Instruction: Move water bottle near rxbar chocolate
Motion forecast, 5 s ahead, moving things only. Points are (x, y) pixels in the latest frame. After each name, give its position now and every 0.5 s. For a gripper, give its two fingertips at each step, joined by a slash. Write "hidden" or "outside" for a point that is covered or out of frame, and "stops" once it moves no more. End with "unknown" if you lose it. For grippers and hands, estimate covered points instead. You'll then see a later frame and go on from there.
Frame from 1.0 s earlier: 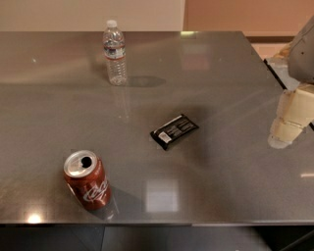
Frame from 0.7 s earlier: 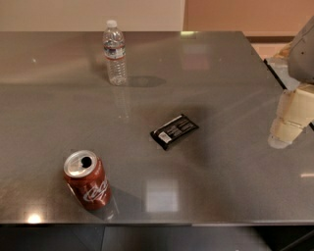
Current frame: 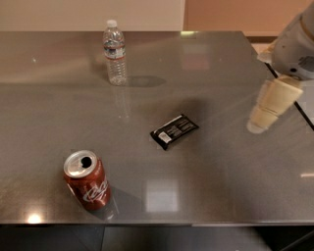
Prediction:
robot gripper: (254, 128)/(259, 57) (224, 109)/(240, 51) (203, 94)/(226, 46) (182, 86)/(211, 43) (160, 80)/(193, 42) (145, 78)/(180, 43) (136, 75)/(171, 43) (133, 74)/(167, 42) (128, 72)/(161, 42) (119, 68)/(151, 42) (111, 65)/(142, 42)

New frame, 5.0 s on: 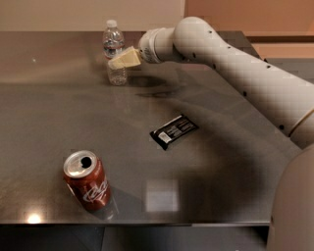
clear plastic water bottle: (115, 55) (115, 55) (115, 54) (116, 52) (116, 51) (122, 48) (133, 49) (142, 56) (151, 64) (155, 72) (160, 81)
robot gripper: (111, 65)/(142, 42) (103, 64)/(134, 43) (101, 60)/(128, 42) (103, 54)/(124, 40) (104, 49)/(120, 38) (110, 46)/(127, 35) (120, 47)/(138, 35) (129, 54)/(147, 42) (138, 62)/(156, 49) (142, 70)/(162, 57) (147, 79)/(169, 66)

